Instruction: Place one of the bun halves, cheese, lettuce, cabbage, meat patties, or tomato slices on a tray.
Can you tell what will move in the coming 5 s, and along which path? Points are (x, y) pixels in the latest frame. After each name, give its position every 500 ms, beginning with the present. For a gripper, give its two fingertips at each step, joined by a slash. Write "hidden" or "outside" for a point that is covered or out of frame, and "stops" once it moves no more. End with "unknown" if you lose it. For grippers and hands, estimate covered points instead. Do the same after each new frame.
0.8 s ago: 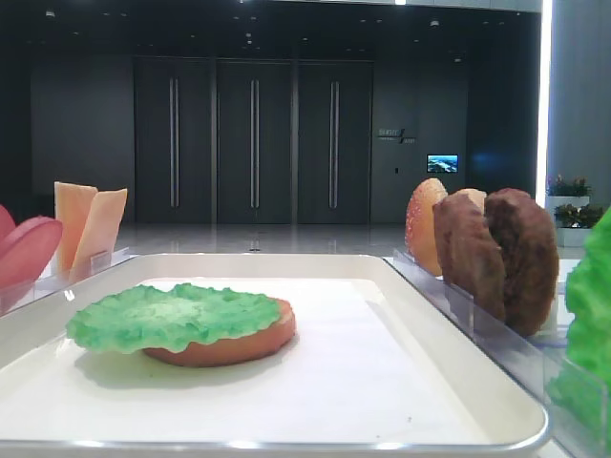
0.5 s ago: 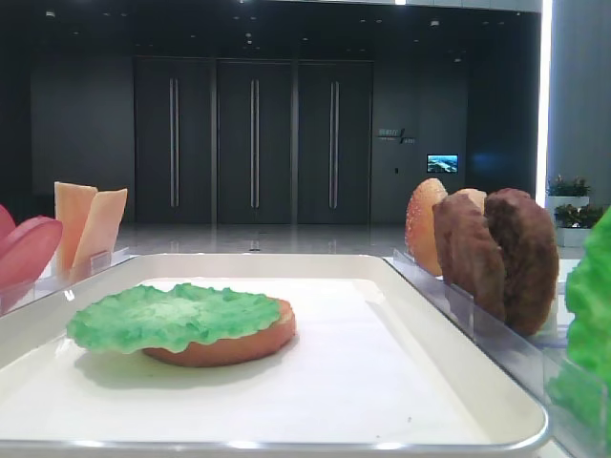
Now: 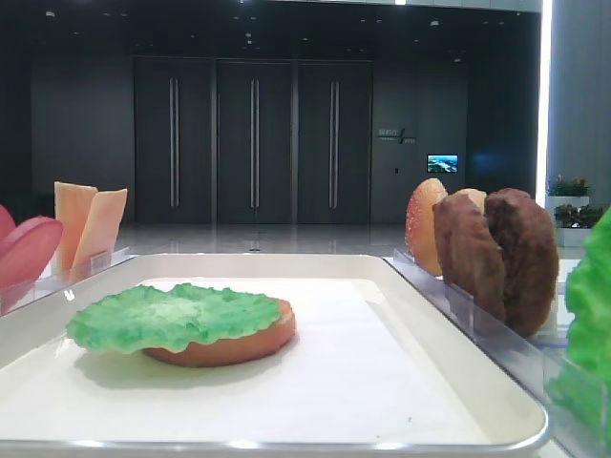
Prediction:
red tomato slice: (20, 266) (20, 266) (20, 266) (20, 266) (20, 266) (20, 265) (19, 260) (49, 187) (150, 176) (189, 172) (199, 209)
black robot gripper: outside outside outside outside outside (74, 140)/(15, 142) (40, 210)/(13, 209) (55, 161)/(40, 160) (149, 142)/(131, 148) (179, 140)/(163, 152) (187, 179)/(170, 191)

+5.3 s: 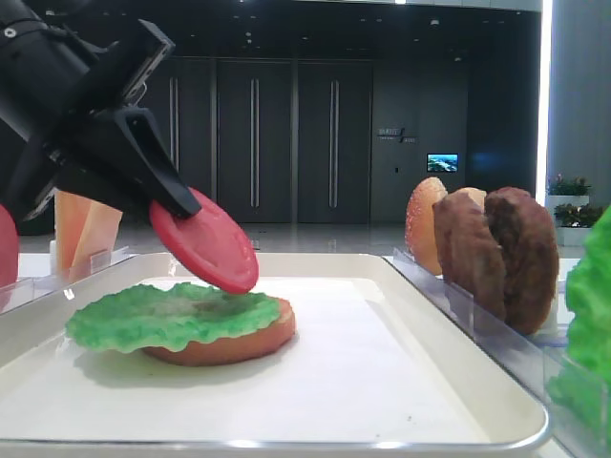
red tomato slice: (204, 240) (214, 229) (217, 231) (216, 250) (203, 264) (182, 301) stops
black robot gripper: (192, 212)/(175, 222) (202, 203)/(185, 215) (204, 205)/(187, 216) (204, 221)/(185, 238) (194, 228)/(161, 265) (144, 239)/(80, 285) (120, 150)/(58, 179) outside outside outside outside

